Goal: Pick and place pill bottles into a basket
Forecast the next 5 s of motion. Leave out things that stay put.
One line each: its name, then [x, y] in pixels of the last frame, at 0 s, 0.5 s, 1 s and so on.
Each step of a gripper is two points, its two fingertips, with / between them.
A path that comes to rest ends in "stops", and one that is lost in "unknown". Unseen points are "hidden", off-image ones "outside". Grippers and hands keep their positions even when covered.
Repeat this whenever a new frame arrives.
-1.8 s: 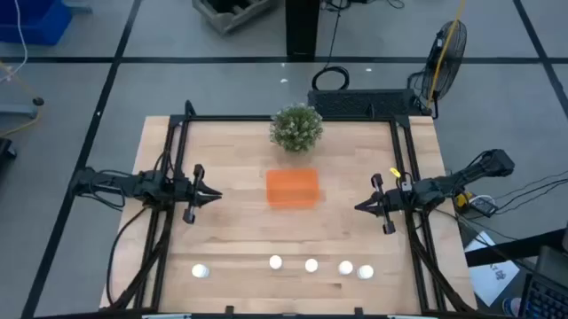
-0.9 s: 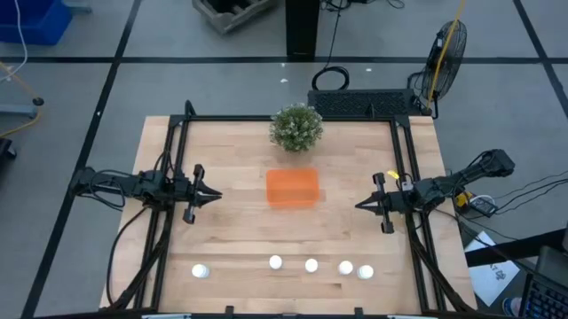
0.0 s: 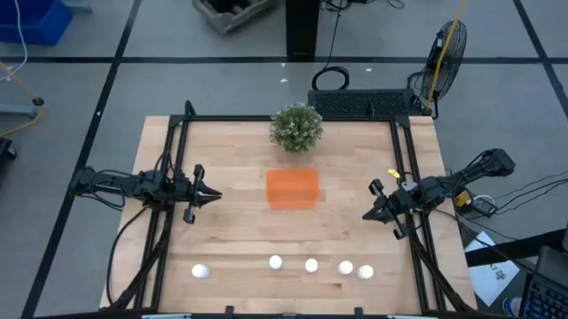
white pill bottle: [345, 268] [345, 268] [345, 268] [345, 268] [345, 268] [345, 268] [345, 268] [345, 268] [345, 268] [343, 262] [329, 235]
robot's right gripper: [359, 217]/[359, 217] [356, 211]/[356, 211] [354, 212]/[354, 212] [343, 226]/[342, 221] [358, 243]/[358, 229] [354, 268]/[351, 252] [350, 276]/[347, 259] [347, 276]/[344, 259] [345, 275]/[342, 261] [342, 269]/[340, 260] [328, 241]/[327, 231]

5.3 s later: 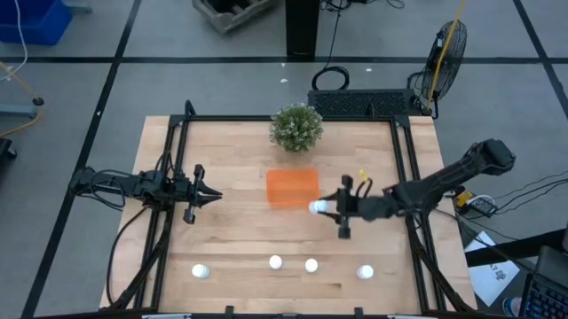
white pill bottle: [318, 206] [304, 179] stops
robot's left gripper: [223, 195]/[222, 197] [223, 195]/[222, 197] [223, 195]/[222, 197] [223, 195]/[222, 197] [223, 195]/[222, 197] [223, 195]/[222, 197] [223, 195]/[222, 197] [223, 195]/[222, 197] [223, 195]/[222, 197] [222, 191]/[222, 194] [220, 173]/[220, 175]
robot's right gripper: [317, 209]/[318, 199] [301, 180]/[303, 172] [297, 179]/[300, 171] [296, 180]/[298, 172] [298, 182]/[301, 174] [297, 182]/[301, 172] [296, 184]/[299, 169] [316, 220]/[315, 203] [346, 249]/[343, 241] [351, 252]/[350, 250] [350, 251]/[350, 251]

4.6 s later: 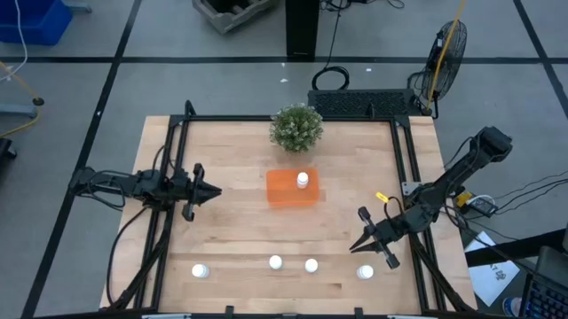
white pill bottle: [276, 262] [276, 262] [276, 262] [276, 262] [276, 262] [276, 262] [276, 261] [277, 258] [278, 246] [279, 219] [279, 192]
robot's left gripper: [222, 191]/[221, 193] [219, 171]/[219, 173] [230, 197]/[230, 197] [274, 246]/[274, 249] [278, 246]/[280, 267] [277, 248]/[279, 271] [278, 253]/[280, 269] [279, 255]/[279, 265] [288, 235]/[289, 246] [286, 187]/[289, 197] [284, 166]/[288, 175]

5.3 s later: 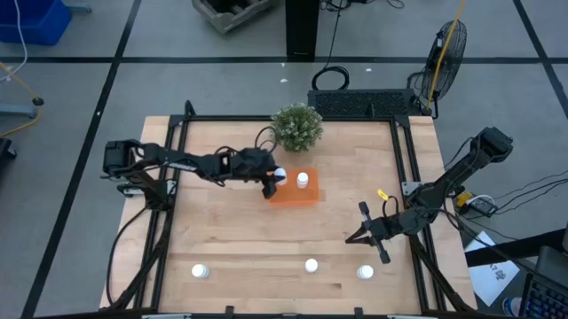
white pill bottle: [303, 180] [303, 180] [304, 182] [304, 182] [306, 182] [306, 183] [308, 184] [296, 196] stops
white pill bottle: [280, 176] [287, 180] [287, 178] [288, 178] [294, 176] [294, 176] [299, 178] [304, 188] stops
robot's left gripper: [281, 169]/[284, 177] [278, 173]/[281, 179] [283, 175]/[285, 180] [282, 177]/[286, 189] [288, 174]/[291, 187] [287, 169]/[290, 182] [290, 176]/[292, 188] [290, 181]/[291, 190] [292, 170]/[294, 180] [288, 184]/[289, 195] [279, 197]/[277, 208]
robot's right gripper: [346, 242]/[346, 242] [344, 240]/[344, 240] [344, 239]/[344, 238] [342, 236]/[342, 236] [345, 234]/[345, 234] [347, 233]/[346, 233] [346, 232]/[346, 232] [346, 232]/[346, 232] [347, 233]/[346, 232] [334, 218]/[334, 215] [315, 185]/[314, 176]

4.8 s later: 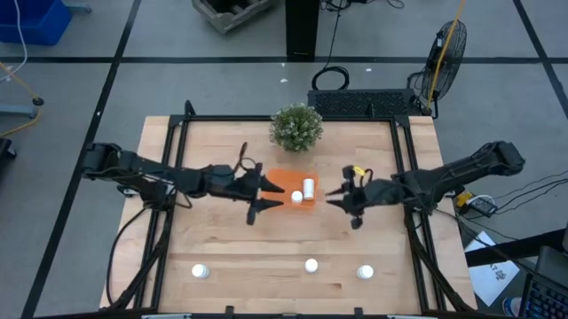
robot's left gripper: [284, 192]/[283, 203] [276, 204]/[274, 215] [272, 215]/[269, 226] [272, 216]/[269, 227] [271, 216]/[269, 227] [271, 216]/[268, 228] [272, 212]/[270, 223] [258, 185]/[258, 197] [238, 157]/[241, 168] stops
robot's right gripper: [326, 199]/[325, 193] [300, 171]/[298, 162] [313, 185]/[308, 179] [298, 194]/[293, 187] [312, 187]/[307, 181] [314, 192]/[308, 187] [311, 181]/[306, 175] [312, 189]/[307, 182] [307, 197]/[304, 189] [306, 207]/[303, 199] [315, 207]/[309, 201]

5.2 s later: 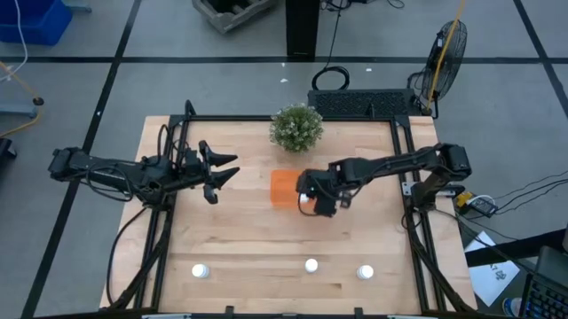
white pill bottle: [304, 198] [307, 198] [309, 198] [311, 198] [313, 197] [315, 196] [301, 197] [295, 197] stops
white pill bottle: hidden hidden hidden [317, 187] [319, 185] [319, 183] [305, 183] [297, 183] stops
orange plastic basket: [296, 190] [299, 189] [302, 189] [304, 189] [308, 189] [311, 189] stops
robot's right gripper: [318, 199]/[310, 196] [318, 189]/[311, 188] [317, 188]/[310, 186] [323, 184]/[313, 183] [328, 183]/[315, 184] [325, 183]/[312, 183] [314, 188]/[305, 182] [308, 189]/[300, 182] [298, 187]/[295, 176] [302, 188]/[300, 178] [302, 185]/[302, 181]

